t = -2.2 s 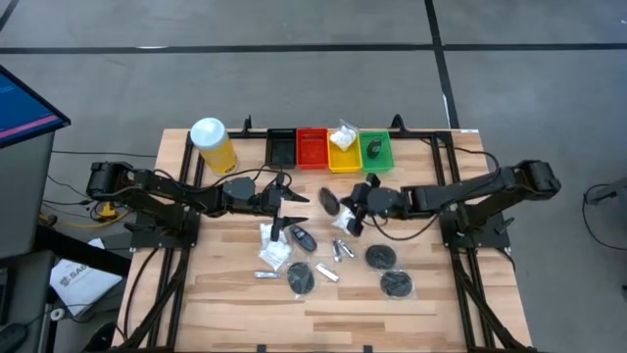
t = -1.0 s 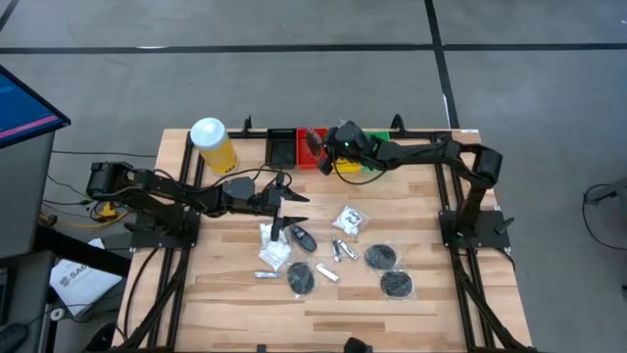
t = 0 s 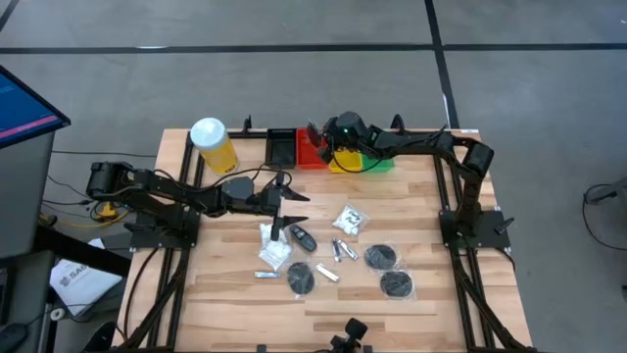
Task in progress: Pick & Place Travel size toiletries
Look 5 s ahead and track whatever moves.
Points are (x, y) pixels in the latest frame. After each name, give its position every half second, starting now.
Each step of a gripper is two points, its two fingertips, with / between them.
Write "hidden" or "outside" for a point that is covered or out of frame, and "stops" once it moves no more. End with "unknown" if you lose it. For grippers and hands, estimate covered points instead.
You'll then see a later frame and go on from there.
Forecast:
robot's right gripper: (322, 134)/(322, 134) (320, 132)/(320, 132) (324, 131)/(327, 128) (321, 129)/(329, 120) (325, 165)/(330, 156) (324, 197)/(327, 190) (335, 217)/(338, 210) (347, 239)/(349, 232) (348, 236)/(351, 229) (350, 236)/(353, 226) (354, 229)/(354, 229)

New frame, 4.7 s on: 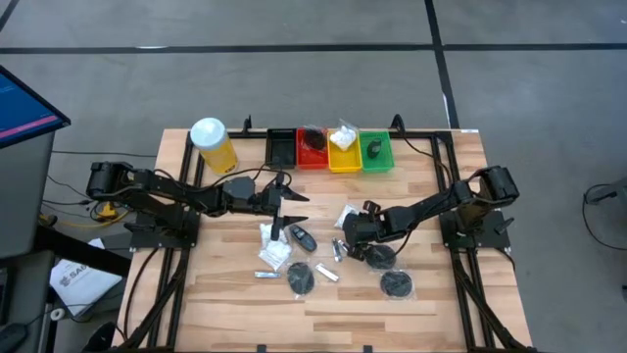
clear bag of small white pieces: (350, 220) (350, 219) (342, 214) (344, 190) (346, 168) (347, 151) (347, 134) (347, 134) (347, 135) stops
robot's right gripper: (350, 234)/(353, 226) (351, 228)/(351, 228) (343, 218)/(343, 218) (343, 191)/(343, 191) (347, 173)/(347, 173) (351, 152)/(351, 152) (350, 136)/(350, 136) (347, 139)/(347, 139) (346, 145)/(346, 144) (344, 150)/(348, 145) (338, 160)/(346, 148)

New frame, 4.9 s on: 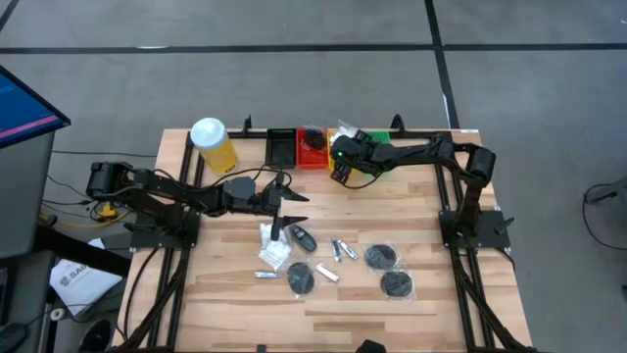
robot's right gripper: (339, 160)/(347, 148) (335, 156)/(343, 143) (335, 181)/(342, 167) (329, 219)/(336, 204) (334, 238)/(341, 224) (332, 245)/(341, 230) (330, 246)/(340, 233) (331, 247)/(340, 235) (335, 243)/(338, 239) (332, 238)/(333, 235) (322, 212)/(323, 209)

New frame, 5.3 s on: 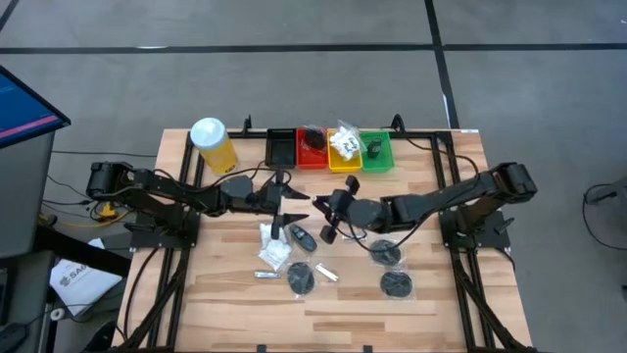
small silver tube: (316, 201) (309, 193) (306, 190) (306, 189) (310, 194) (313, 198) (291, 176) (283, 156) hidden hidden hidden
robot's left gripper: (310, 199)/(310, 215) (311, 193)/(310, 210) (310, 191)/(309, 207) (322, 191)/(322, 208) (323, 201)/(322, 206) (321, 201)/(321, 201) (297, 176)/(297, 176) (291, 160)/(291, 160) (291, 147)/(291, 148) (282, 134)/(283, 134) (284, 140)/(284, 140)
robot's right gripper: (313, 202)/(315, 199) (304, 195)/(305, 192) (302, 192)/(303, 189) (301, 192)/(303, 189) (301, 194)/(303, 190) (301, 194)/(304, 187) (305, 186)/(311, 176) stops

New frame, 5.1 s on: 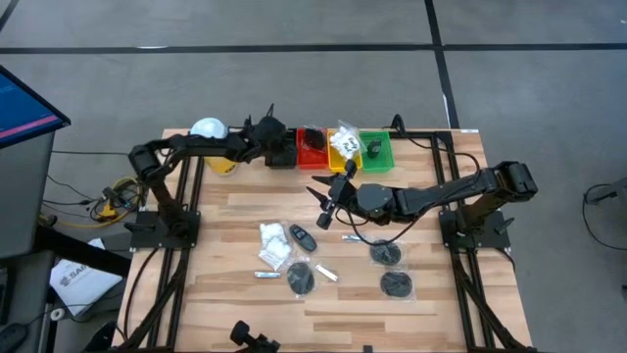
robot's left gripper: (286, 140)/(286, 141) (286, 140)/(287, 141) (285, 140)/(289, 142) (302, 160)/(304, 165) (301, 212)/(301, 218) (293, 234)/(292, 241) (286, 232)/(285, 240) (277, 229)/(277, 242) (271, 233)/(272, 244) (265, 240)/(266, 251) (262, 240)/(264, 251)
robot's right gripper: (306, 187)/(311, 178) (307, 188)/(311, 179) (307, 188)/(311, 179) (307, 190)/(311, 182) (308, 196)/(312, 187) (309, 199)/(312, 190) (312, 204)/(316, 195) stops

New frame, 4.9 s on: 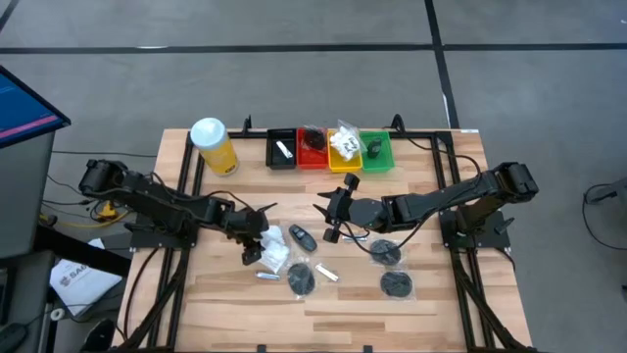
clear bag of white items: (274, 256) (274, 255) (275, 253) (279, 238) (285, 218) (289, 202) (289, 198) (290, 199) (290, 199) (294, 190) (326, 167)
robot's left gripper: (261, 239)/(264, 249) (265, 244)/(266, 253) (266, 248)/(266, 249) (270, 240)/(270, 240) (276, 217)/(276, 217) (279, 204)/(279, 204) (279, 201)/(279, 201) (279, 201)/(279, 201) (279, 200)/(279, 201) (277, 192)/(278, 198) (277, 193)/(278, 199)
robot's right gripper: (313, 204)/(317, 195) (313, 204)/(317, 195) (313, 204)/(317, 196) (313, 205)/(317, 196) (310, 211)/(313, 202) (308, 205)/(311, 196) (303, 203)/(306, 194) (301, 200)/(302, 196) (302, 199)/(302, 199) (308, 187)/(308, 187) (337, 168)/(337, 168)

